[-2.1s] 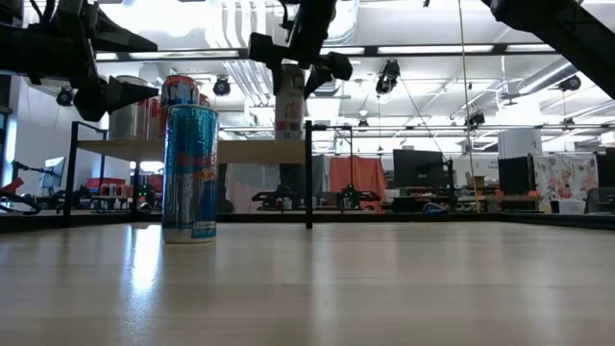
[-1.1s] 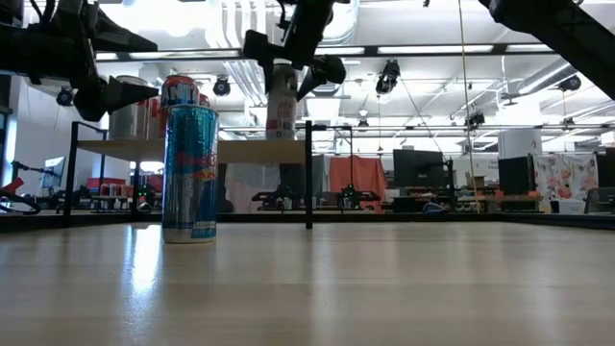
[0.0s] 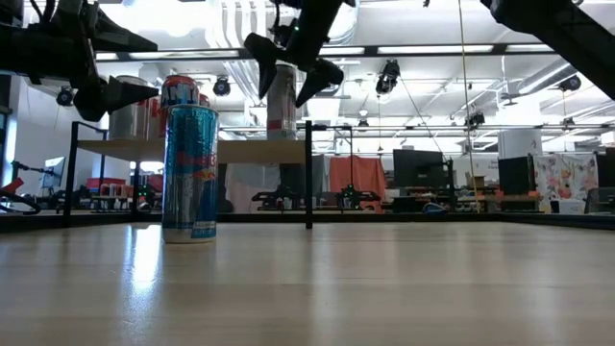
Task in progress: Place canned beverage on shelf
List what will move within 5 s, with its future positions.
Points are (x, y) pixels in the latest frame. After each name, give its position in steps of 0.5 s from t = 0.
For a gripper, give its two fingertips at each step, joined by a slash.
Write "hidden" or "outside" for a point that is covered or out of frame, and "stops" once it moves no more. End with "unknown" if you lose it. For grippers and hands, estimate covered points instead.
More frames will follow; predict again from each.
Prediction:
robot's right gripper: (269, 82)/(301, 93) (268, 85)/(295, 99) (267, 83)/(291, 97) (275, 88)/(293, 96) (278, 91)/(299, 99) (279, 91)/(299, 98) (275, 95)/(294, 102) stops

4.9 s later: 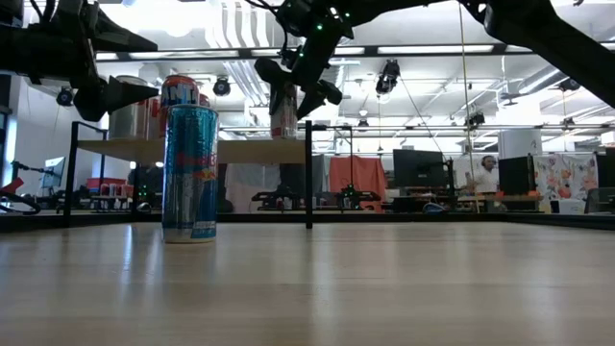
robot's right gripper: (275, 97)/(297, 105) (274, 97)/(300, 107) (282, 82)/(315, 97) (332, 65)/(371, 80) (393, 46)/(447, 63) outside outside outside outside outside outside

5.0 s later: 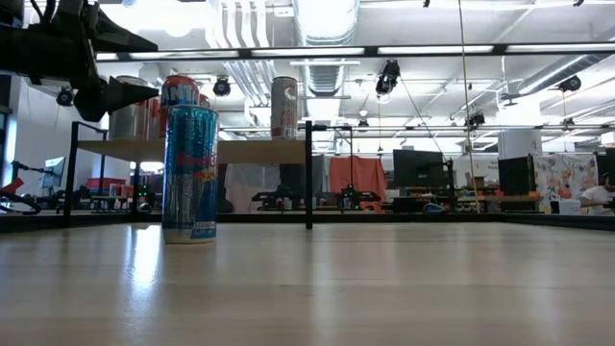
blue Red Bull can: hidden hidden hidden hidden hidden (526, 131) (434, 145) (392, 163) (357, 170) (332, 177) (305, 162)
robot's right gripper: outside outside outside outside outside (469, 87)/(506, 100) (401, 103)/(425, 117) (368, 127)/(386, 140) (335, 124)/(347, 136) (314, 134)/(323, 143) (295, 113)/(299, 125)

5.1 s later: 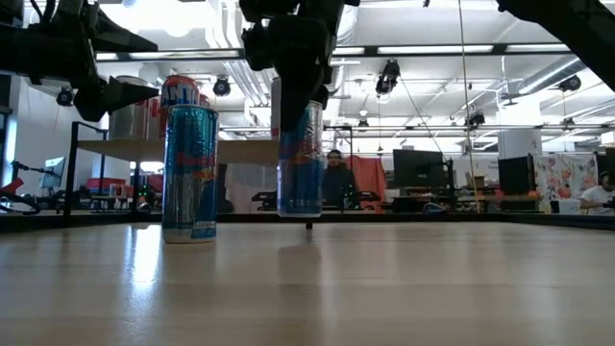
blue Red Bull can: (300, 160) (296, 169) (289, 169) (283, 178) (283, 178) (283, 178) (283, 178) (283, 178) (284, 178) (286, 178) (290, 137)
robot's right gripper: (293, 112)/(295, 123) (291, 116)/(287, 128) (286, 118)/(282, 130) (285, 114)/(280, 129) (276, 108)/(294, 129) (264, 99)/(319, 119) (250, 123)/(311, 145) (261, 141)/(321, 157) (263, 145)/(320, 159) (278, 151)/(311, 158) (279, 108)/(312, 116)

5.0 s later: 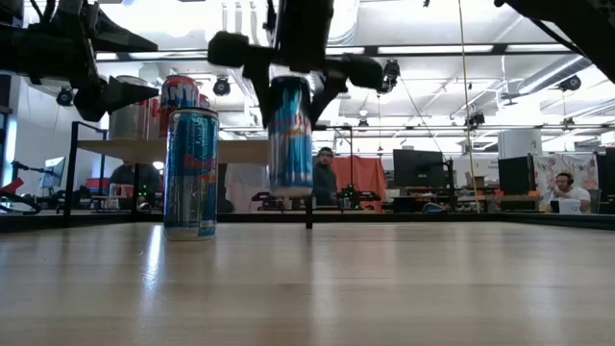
blue Red Bull can: (290, 137) (286, 74) (279, 69) (268, 74) (258, 86) (250, 99) stops
robot's right gripper: (279, 108)/(312, 116) (279, 46)/(306, 56) (273, 43)/(297, 52) (261, 47)/(282, 57) (252, 49)/(268, 60) (242, 65)/(256, 76) (243, 66)/(256, 76) (241, 70)/(254, 81) (238, 67)/(254, 79) (238, 70)/(265, 86) (243, 62)/(279, 77)

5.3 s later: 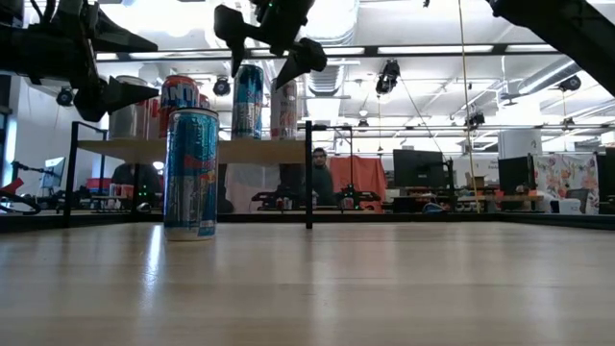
blue Red Bull can: (247, 102) (247, 102) (245, 101) (242, 100) (241, 104) (240, 109) stops
robot's right gripper: (246, 57)/(283, 72) (240, 71)/(273, 83) (245, 75)/(265, 83) (243, 71)/(262, 79) (240, 81)/(258, 87) (243, 79)/(261, 86) (241, 85)/(259, 92) (243, 88)/(261, 95) (243, 86)/(260, 93) (241, 85)/(259, 92) (237, 83)/(265, 93)

